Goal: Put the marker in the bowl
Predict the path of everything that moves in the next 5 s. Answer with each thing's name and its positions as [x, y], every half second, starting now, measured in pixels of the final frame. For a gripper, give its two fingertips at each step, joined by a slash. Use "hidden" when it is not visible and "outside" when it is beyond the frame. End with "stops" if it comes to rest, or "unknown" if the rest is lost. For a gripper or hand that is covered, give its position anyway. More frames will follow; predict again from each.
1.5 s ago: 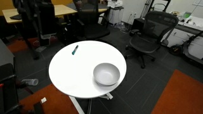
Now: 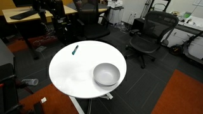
teal marker: [75, 50] [75, 50] [75, 50] [75, 50] [75, 50] [75, 50] [75, 50] [75, 50] [76, 49] [79, 47] [83, 44]
gripper: [60, 27]/[46, 23] [63, 32]/[50, 29] [70, 36]/[58, 35] [74, 40]/[64, 38] [76, 43]/[66, 42] [78, 45]/[68, 45] [79, 47]/[70, 46] [80, 48]/[71, 48] [78, 49]/[75, 49] [79, 48]/[77, 48] [85, 44]/[83, 43]

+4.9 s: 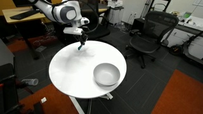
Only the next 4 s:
teal marker: [82, 45] [87, 43] [92, 41] [96, 46] [100, 54] [104, 62] [106, 71] [107, 75] [106, 76]
gripper: [84, 44]/[82, 44] [91, 41]/[89, 40] [95, 41]/[93, 40] [99, 45]/[98, 44] [104, 54]/[104, 52] [106, 64]/[106, 62] [110, 70]/[110, 67] [112, 73]/[112, 65] [111, 70]/[112, 59]

